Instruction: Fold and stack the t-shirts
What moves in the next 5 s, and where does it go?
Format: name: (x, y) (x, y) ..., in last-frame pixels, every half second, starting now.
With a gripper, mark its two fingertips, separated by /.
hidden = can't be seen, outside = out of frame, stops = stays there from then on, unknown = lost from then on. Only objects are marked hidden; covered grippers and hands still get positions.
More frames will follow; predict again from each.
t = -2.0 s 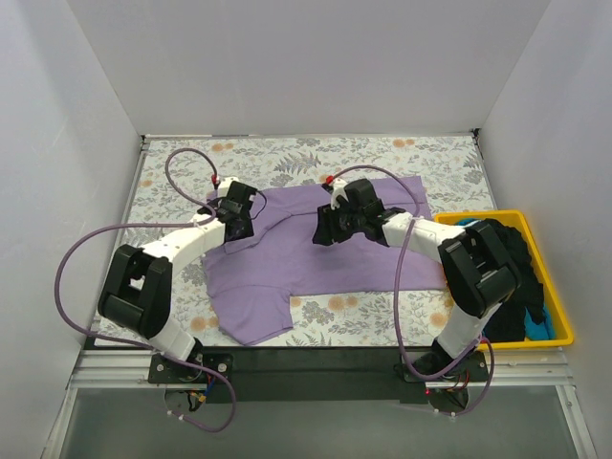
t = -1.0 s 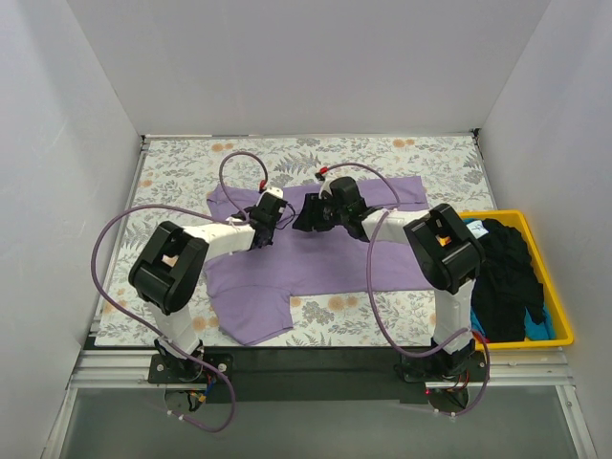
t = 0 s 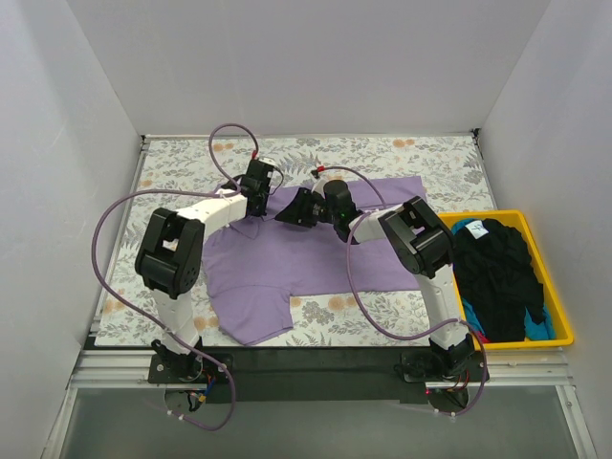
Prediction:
robot's left gripper: (251, 209)/(253, 210) (241, 196)/(255, 201) (235, 191)/(255, 192) (253, 208)/(263, 201) (257, 213)/(266, 206) (259, 216)/(265, 211) (263, 218)/(264, 216) (267, 224)/(269, 223) (278, 249)/(285, 243) (233, 234)/(243, 220) (227, 231)/(239, 225)
robot's right gripper: (276, 217)/(283, 219) (281, 225)/(289, 226) (294, 223)/(302, 220) (324, 243)/(333, 238) (335, 246)/(345, 241) (338, 249)/(348, 244) (338, 249)/(347, 244) (337, 250)/(347, 245) (334, 256)/(343, 251) (325, 250)/(334, 245) (325, 252)/(334, 247)

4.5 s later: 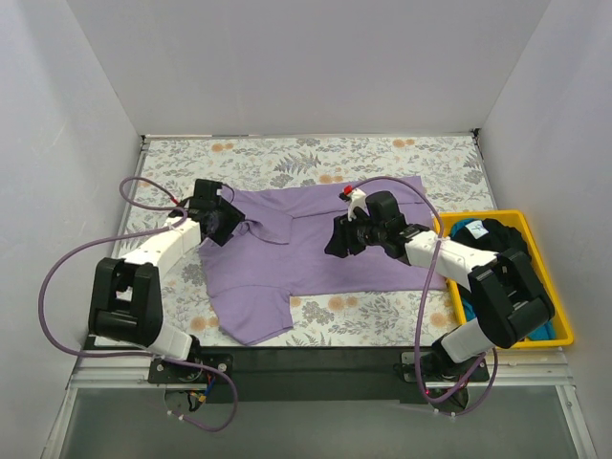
robot's left gripper: (232, 235)/(243, 220) (226, 230)/(239, 224) (233, 228)/(247, 226) (245, 230)/(247, 230) (245, 234)/(247, 234) (243, 246)/(245, 246) (243, 259)/(246, 258) stops
robot's right gripper: (325, 250)/(334, 245) (325, 252)/(334, 248) (325, 253)/(333, 248) (325, 253)/(333, 248) (325, 250)/(334, 246) (327, 249)/(335, 244) (318, 248)/(327, 244) (290, 240)/(299, 240) (283, 238)/(291, 240) (285, 238)/(285, 238) (288, 232)/(288, 232)

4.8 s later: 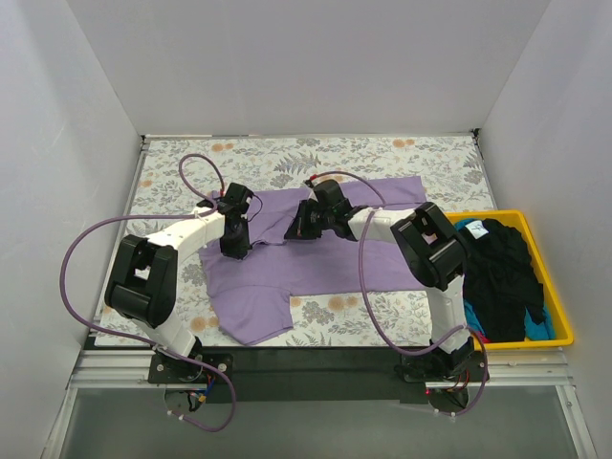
purple t-shirt: (309, 249) (309, 249) (309, 249) (309, 249) (305, 247) (291, 241) (288, 239) stops
robot's left gripper: (239, 258)/(242, 257) (240, 261)/(242, 261) (235, 258)/(251, 254) (207, 198)/(221, 187) (214, 198)/(216, 196) (193, 193)/(202, 186) (182, 195)/(193, 186) (201, 193)/(207, 189) (202, 189)/(212, 180) (195, 182)/(210, 170) (261, 207)/(278, 206)
robot's right gripper: (285, 236)/(285, 236) (292, 235)/(292, 235) (297, 238)/(303, 238) (376, 179)/(385, 181) (404, 185)/(412, 189) (406, 180)/(413, 184) (382, 176)/(388, 179) (368, 167)/(373, 170) (393, 159)/(398, 164) (403, 157)/(411, 160) (399, 181)/(405, 183)

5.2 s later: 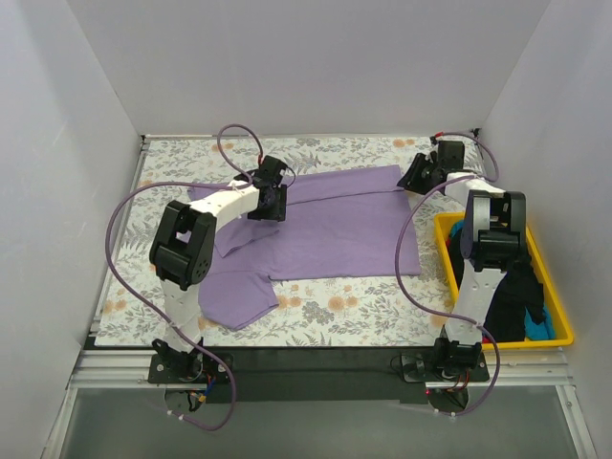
robot's left gripper: (261, 219)/(278, 220) (266, 223)/(280, 225) (270, 226)/(273, 226) (267, 227)/(269, 227) (262, 222)/(264, 222) (258, 223)/(260, 224) (257, 224)/(259, 224) (230, 219)/(249, 215) (206, 236)/(214, 230) (204, 232)/(209, 228) (178, 221)/(194, 206)
robot's right gripper: (399, 184)/(405, 187) (398, 188)/(404, 191) (399, 186)/(404, 188) (402, 186)/(402, 186) (405, 184)/(405, 184) (406, 187)/(406, 187) (405, 196)/(405, 196) (399, 183)/(406, 186) (387, 173)/(393, 176) (395, 163)/(400, 167) (402, 162)/(412, 166)

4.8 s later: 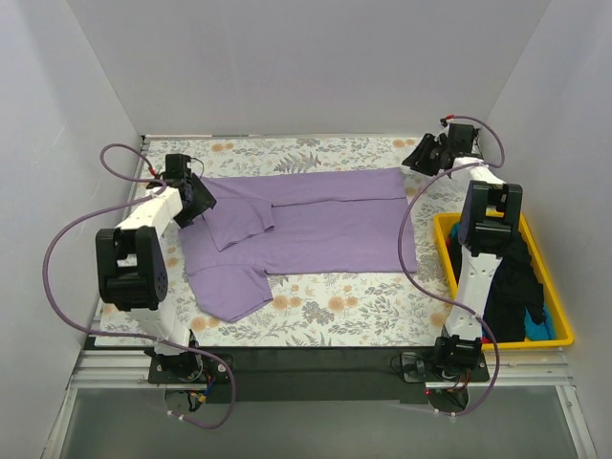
purple t-shirt: (286, 232) (286, 232) (286, 232) (286, 232) (286, 232) (286, 233) (287, 228) (289, 219) (290, 214) stops
robot's left gripper: (191, 222)/(209, 208) (175, 269)/(189, 255) (184, 279)/(196, 267) (187, 274)/(192, 270) (188, 271)/(190, 269) (188, 271)/(190, 269) (183, 256)/(185, 254) (183, 235)/(185, 233) (185, 227)/(186, 225) (187, 227)/(188, 225) (187, 223)/(188, 221)
robot's right gripper: (403, 162)/(410, 166) (379, 210)/(393, 211) (392, 256)/(407, 257) (405, 263)/(420, 265) (408, 267)/(420, 270) (414, 268)/(414, 268) (418, 256)/(418, 256) (415, 227)/(415, 227) (412, 218)/(412, 218) stops

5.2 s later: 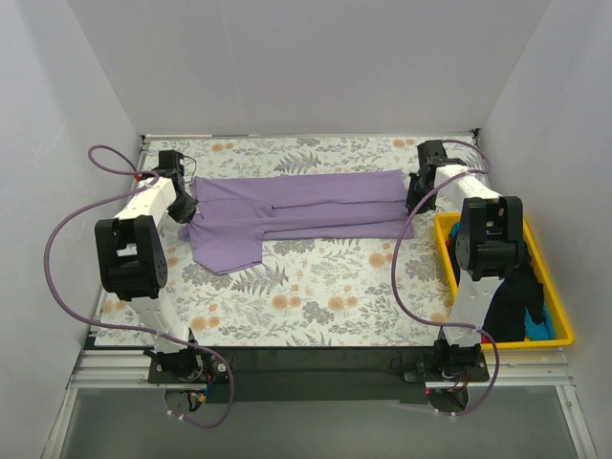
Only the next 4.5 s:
robot's left gripper: (186, 222)/(188, 220) (187, 222)/(189, 220) (173, 231)/(193, 210) (191, 281)/(212, 260) (208, 271)/(217, 263) (215, 267)/(217, 265) (212, 247)/(214, 246) (212, 217)/(214, 216) (227, 188)/(229, 187) (236, 183)/(238, 182)
robot's right gripper: (411, 214)/(411, 214) (408, 212)/(408, 212) (388, 195)/(400, 197) (294, 238)/(304, 238) (263, 258)/(273, 258) (255, 254)/(262, 255) (258, 257)/(258, 257) (260, 248)/(265, 249) (302, 230)/(310, 228) (327, 246)/(336, 244)

